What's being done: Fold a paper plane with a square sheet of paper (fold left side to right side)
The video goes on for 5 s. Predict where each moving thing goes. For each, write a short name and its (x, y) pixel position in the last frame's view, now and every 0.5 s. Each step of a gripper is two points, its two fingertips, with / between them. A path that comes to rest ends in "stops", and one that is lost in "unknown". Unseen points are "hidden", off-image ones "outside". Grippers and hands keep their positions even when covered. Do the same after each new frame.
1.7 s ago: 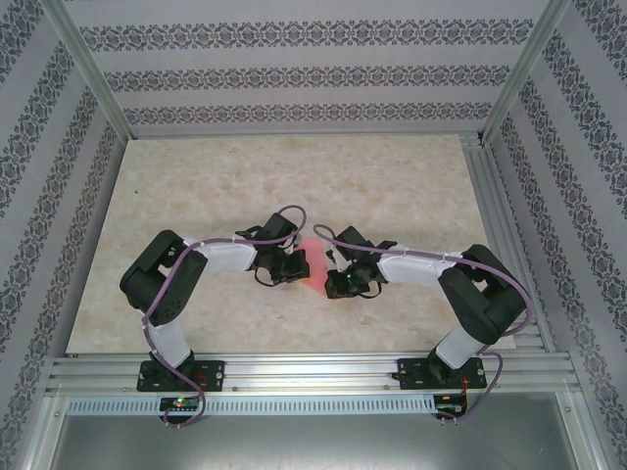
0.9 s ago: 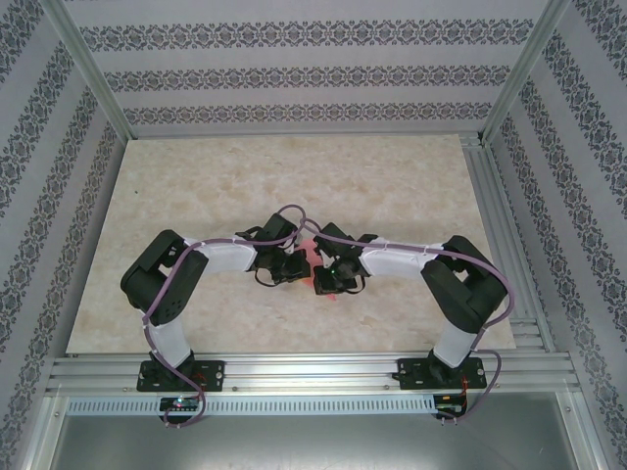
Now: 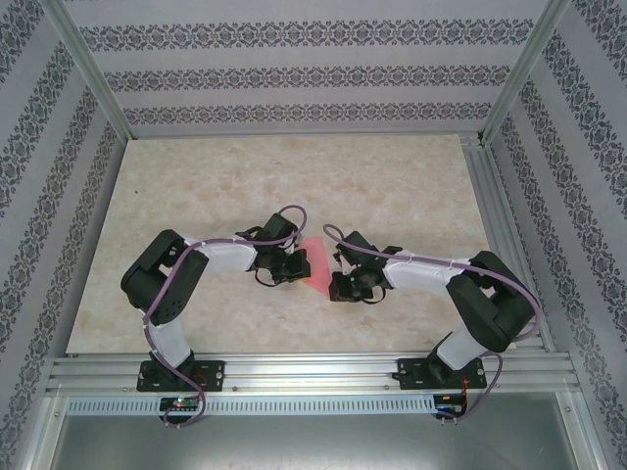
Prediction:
robot's left gripper: (308, 277)/(308, 277) (308, 277)/(309, 276) (308, 277)/(309, 276) (308, 277)/(309, 276) (307, 276)/(308, 276) (289, 249)/(301, 245) (280, 272)/(294, 265) (288, 275)/(301, 267) (293, 273)/(304, 266) (299, 267)/(300, 267) (302, 265)/(302, 264)
robot's right gripper: (332, 299)/(335, 299) (339, 302)/(341, 302) (317, 287)/(320, 287) (324, 295)/(326, 295) (341, 302)/(343, 302) (327, 279)/(332, 280) (320, 276)/(324, 276) (320, 277)/(325, 277) (320, 277)/(325, 277) (319, 272)/(327, 272) (315, 289)/(326, 284)

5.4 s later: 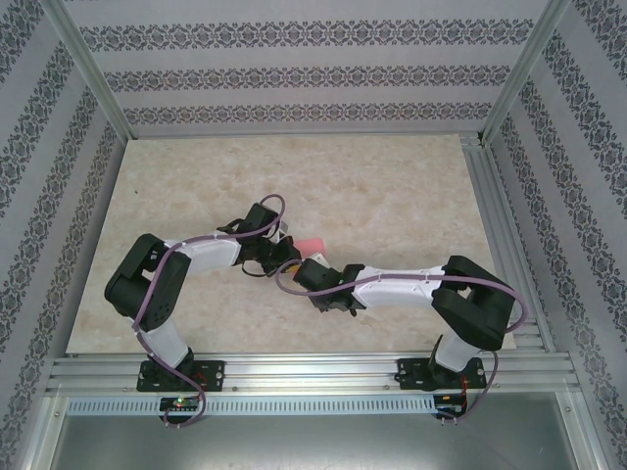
robot's left gripper: (301, 265)/(302, 265) (301, 264)/(303, 264) (297, 244)/(309, 235) (286, 261)/(294, 255) (306, 272)/(312, 269) (312, 273)/(317, 270) stops
robot's right gripper: (320, 295)/(329, 289) (323, 293)/(327, 291) (325, 295)/(327, 294) (328, 294)/(329, 293) (328, 293)/(330, 293) (327, 292)/(331, 291) (331, 272)/(338, 272) (319, 263)/(325, 265) (320, 264)/(321, 264) (323, 262)/(324, 262) (326, 263)/(326, 263)

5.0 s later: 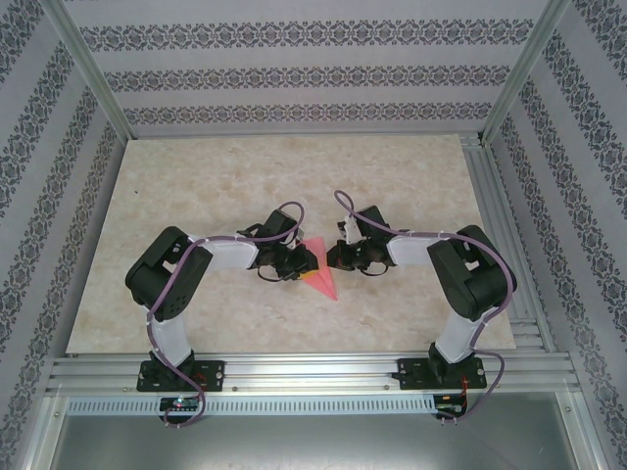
robot's left gripper: (312, 273)/(317, 270) (312, 273)/(317, 270) (312, 273)/(317, 270) (319, 258)/(325, 254) (321, 258)/(326, 256) (323, 258)/(326, 256) (317, 259)/(320, 257) (315, 263)/(319, 261) (315, 265)/(318, 263) stops

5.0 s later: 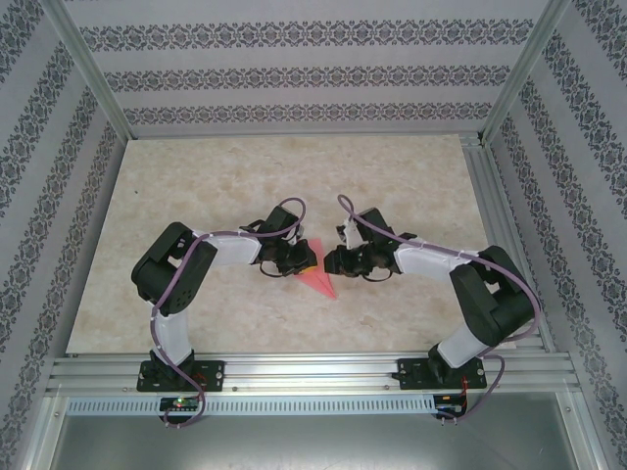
robot's right gripper: (323, 270)/(327, 270) (322, 285)/(326, 286) (325, 288)/(330, 289) (327, 291)/(331, 292) (326, 284)/(327, 285) (333, 283)/(336, 284) (322, 285)/(324, 286) (324, 288)/(326, 288) (325, 290)/(327, 290) (328, 296)/(329, 295) (332, 301)/(334, 301)

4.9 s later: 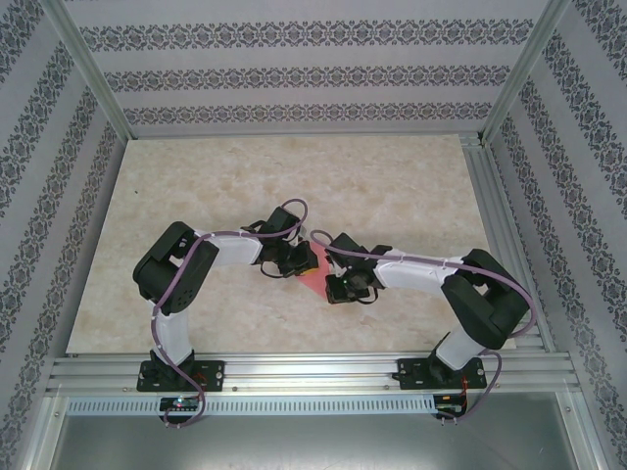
robot's left gripper: (314, 269)/(316, 268) (314, 269)/(316, 268) (314, 269)/(316, 268) (314, 269)/(316, 268) (314, 269)/(316, 268) (314, 269)/(316, 268) (314, 269)/(316, 268) (314, 269)/(316, 268) (313, 269)/(315, 268) (320, 274)/(322, 273) (321, 280)/(323, 279)
robot's right gripper: (332, 300)/(334, 300) (340, 309)/(343, 309) (323, 290)/(326, 290) (318, 280)/(320, 280) (317, 282)/(320, 283) (322, 292)/(324, 292) (330, 304)/(332, 304) (326, 291)/(329, 292) stops

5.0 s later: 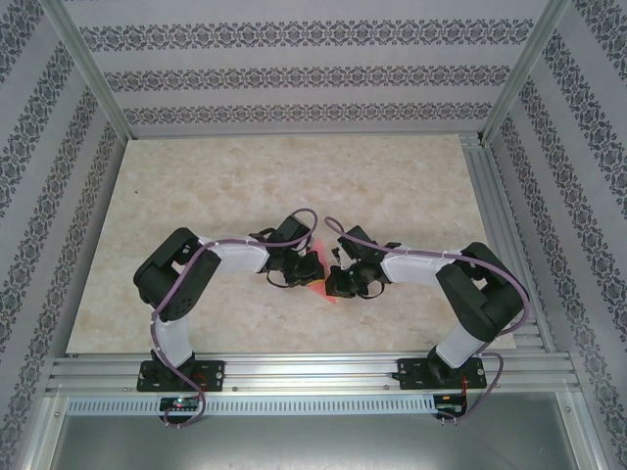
pink paper sheet: (315, 268) (315, 268) (313, 268) (312, 266) (313, 267) (315, 267) (317, 268) (318, 263) (323, 233) (327, 207) (327, 206)
robot's left gripper: (321, 280)/(323, 279) (317, 276)/(320, 275) (308, 258)/(310, 257) (295, 239)/(297, 238) (272, 228)/(278, 225) (289, 250)/(298, 244) (303, 256)/(312, 251) (318, 249)/(319, 248) (321, 201)/(322, 200) (325, 189)/(326, 188) (326, 187)/(327, 186)
robot's right gripper: (328, 295)/(329, 295) (328, 295)/(329, 295) (328, 294)/(328, 294) (328, 294)/(328, 294) (330, 290)/(336, 290) (347, 248)/(365, 251) (369, 249)/(392, 256) (368, 256)/(386, 264) (352, 246)/(363, 255) (336, 231)/(341, 235) (343, 228)/(350, 234)

